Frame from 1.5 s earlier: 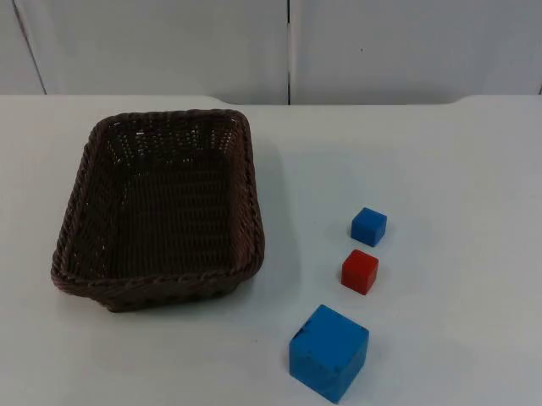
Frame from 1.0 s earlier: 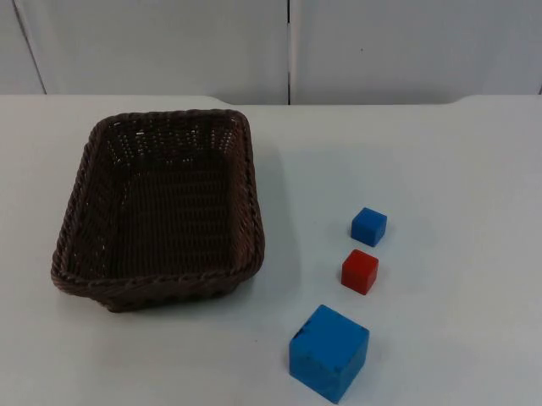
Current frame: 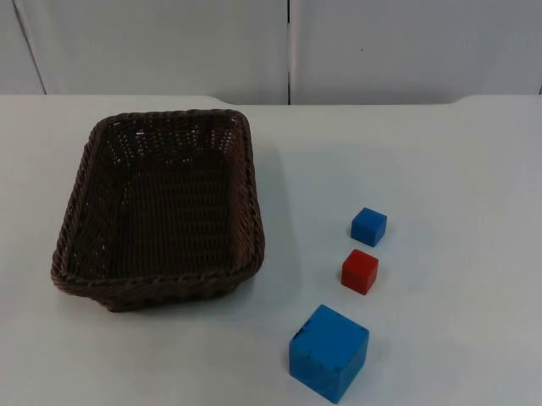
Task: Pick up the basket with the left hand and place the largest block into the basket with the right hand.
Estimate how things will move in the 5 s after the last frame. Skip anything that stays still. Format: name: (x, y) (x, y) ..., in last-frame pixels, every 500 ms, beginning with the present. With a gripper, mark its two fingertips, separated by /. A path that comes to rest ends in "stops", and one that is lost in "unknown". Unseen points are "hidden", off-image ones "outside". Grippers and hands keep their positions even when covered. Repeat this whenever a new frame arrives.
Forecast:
dark brown wicker basket: (162, 209) (162, 209) (162, 209) (162, 209) (162, 209) (162, 209) (162, 209) (159, 209) (149, 185) (131, 149) (108, 199)
left gripper: outside outside (54, 56)/(60, 47) (55, 86)/(76, 75) (56, 137)/(102, 121) (57, 189)/(128, 168) (70, 218)/(140, 201) (86, 219)/(125, 211) (97, 193)/(108, 188) (77, 155)/(89, 149) (41, 200)/(54, 194)

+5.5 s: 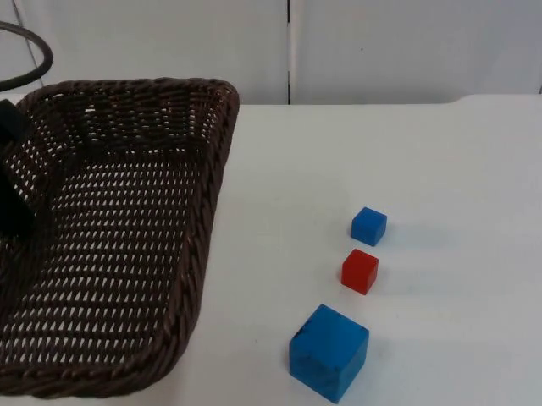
right gripper: outside outside outside outside outside outside outside outside (440, 244)/(446, 230) (351, 317)/(364, 284) (317, 355)/(334, 317)

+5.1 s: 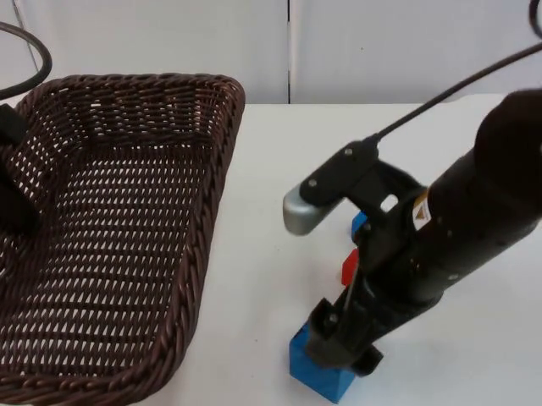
large blue cube: (329, 353) (329, 353) (329, 353) (343, 318) (388, 193) (465, 53) (442, 16) (342, 12) (271, 63) (200, 113) (169, 142)
right gripper: (314, 360)/(332, 321) (305, 393)/(335, 343) (312, 381)/(343, 344) (327, 351)/(356, 310) (373, 239)/(400, 191) (447, 101)/(465, 55) (424, 60)/(444, 19) (326, 37)/(351, 9) (253, 89)/(278, 57) (180, 140)/(205, 104) outside

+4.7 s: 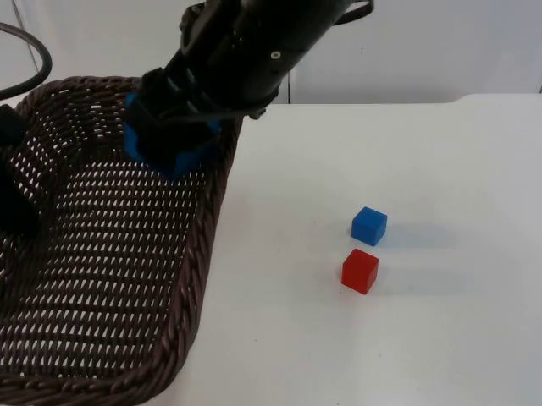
dark brown wicker basket: (91, 238) (91, 239) (90, 241) (90, 241) (103, 228) (143, 227) (183, 217) (195, 210) (195, 212) stops
large blue cube: (172, 134) (166, 147) (161, 161) (158, 167) (170, 160) (202, 171) (235, 172) (247, 169) (249, 174) stops
left gripper: (23, 237)/(37, 230) (22, 237)/(37, 230) (21, 238)/(36, 231) (21, 238)/(36, 231) (42, 230)/(55, 224) (92, 232)/(104, 227) (137, 225)/(148, 220) (138, 208)/(166, 201) (116, 195)/(173, 183) (84, 184)/(163, 171) (39, 176)/(130, 166)

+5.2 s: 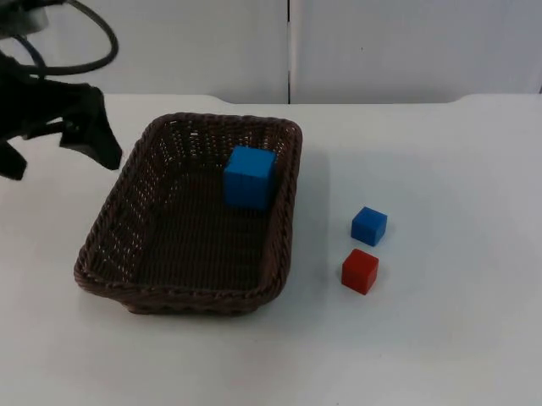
left gripper: (20, 173)/(116, 164) (0, 106)/(56, 95) outside outside outside outside outside outside outside outside outside

